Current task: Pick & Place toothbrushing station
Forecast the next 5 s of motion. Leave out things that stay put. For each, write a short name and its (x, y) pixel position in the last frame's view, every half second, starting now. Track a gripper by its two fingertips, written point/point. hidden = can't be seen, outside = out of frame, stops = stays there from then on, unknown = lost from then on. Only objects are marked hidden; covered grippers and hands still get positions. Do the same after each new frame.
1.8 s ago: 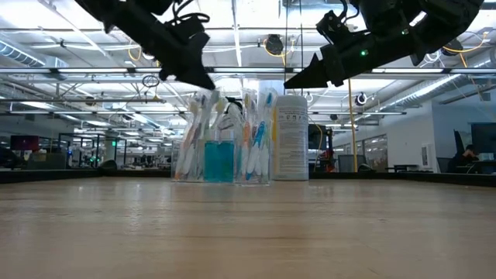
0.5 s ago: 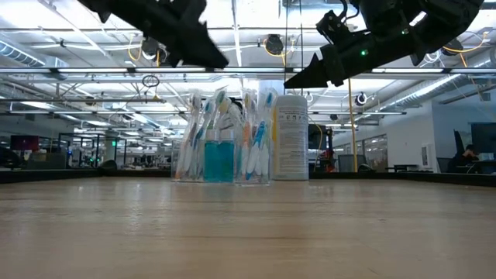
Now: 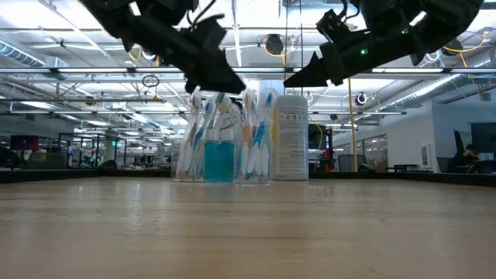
wrapped orange toothbrush: (206, 138) (205, 139) (206, 138) (206, 138) (206, 139) (207, 137) (207, 137) (206, 137) (207, 132) (208, 128) (208, 127)
robot's left gripper: (241, 89)/(245, 85) (228, 103)/(234, 99) (233, 90)/(237, 87) (241, 65)/(241, 65) (233, 105)/(233, 105) (240, 101)/(240, 101) (239, 105)/(238, 104) (234, 107)/(234, 107) (236, 99)/(236, 99) (231, 94)/(231, 94) (234, 91)/(233, 91)
robot's right gripper: (285, 84)/(288, 84) (285, 84)/(288, 84) (286, 86)/(289, 87) (287, 87)/(290, 88) (287, 87)/(290, 89) (287, 88)/(290, 89) (287, 88)/(290, 89) (287, 88)/(290, 89) (287, 88)/(290, 89) (277, 64)/(278, 68) (246, 82)/(250, 86)

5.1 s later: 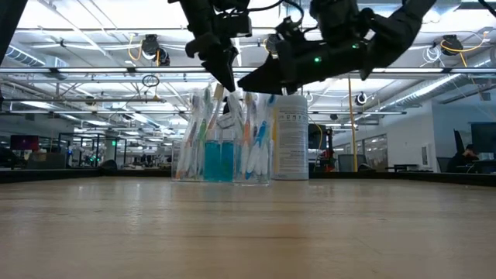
wrapped green toothbrush: (246, 133) (246, 133) (246, 133) (246, 132) (245, 131) (244, 125) (243, 118) stops
robot's left gripper: (233, 91)/(233, 91) (234, 89)/(233, 89) (235, 87)/(235, 87) (231, 88)/(231, 88) (222, 88)/(220, 92) (217, 73)/(215, 75) (229, 67)/(230, 62) (234, 66)/(228, 68) (235, 67)/(223, 71) (236, 76)/(227, 80) (236, 74)/(236, 75)
robot's right gripper: (241, 83)/(245, 87) (236, 106)/(244, 107) (237, 106)/(243, 106) (240, 106)/(240, 106) (240, 107)/(240, 107) (239, 102)/(239, 102) (238, 91)/(238, 91) (242, 98)/(242, 98) stops

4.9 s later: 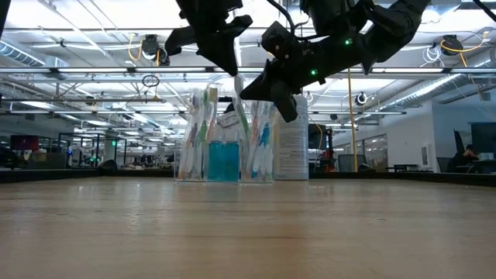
wrapped green toothbrush: (245, 120) (244, 119) (245, 117) (247, 114) (251, 109) (251, 110) (252, 113) (252, 114) (252, 116) (251, 125) (251, 131)
robot's left gripper: (236, 74)/(236, 74) (234, 74)/(234, 74) (233, 71)/(233, 71) (242, 63)/(241, 63) (252, 56)/(251, 56) (252, 56)/(250, 58) (252, 56)/(248, 60) (242, 61)/(241, 64) (229, 48)/(229, 50) (195, 24)/(197, 25) (213, 36)/(215, 34)
robot's right gripper: (243, 94)/(243, 94) (241, 93)/(242, 89) (253, 74)/(256, 70) (255, 66)/(256, 69) (252, 64)/(252, 69) (252, 68)/(252, 70) (252, 69)/(252, 70) (254, 72)/(254, 72) (257, 83)/(257, 83) (252, 87)/(253, 87) (247, 82)/(254, 81)

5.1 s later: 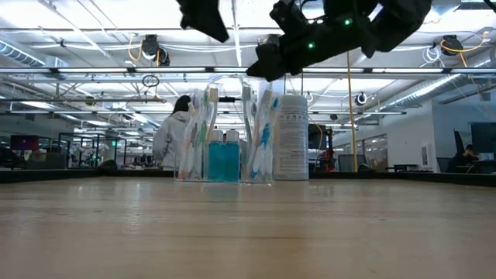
robot's left gripper: (224, 41)/(226, 39) (261, 81)/(262, 80) (241, 95)/(241, 97) (232, 69)/(232, 70) (229, 98)/(229, 100) (243, 94)/(243, 95) (233, 70)/(233, 72) (190, 4)/(187, 0) (152, 29)/(149, 26) (134, 53)/(130, 49) (131, 70)/(126, 67)
robot's right gripper: (249, 75)/(257, 72) (294, 78)/(298, 75) (309, 75)/(312, 73) (309, 76)/(312, 74) (309, 75)/(312, 74) (309, 75)/(312, 74) (309, 75)/(312, 74) (334, 38)/(334, 38) (386, 26)/(386, 26) (412, 31)/(412, 31) (405, 59)/(405, 59)

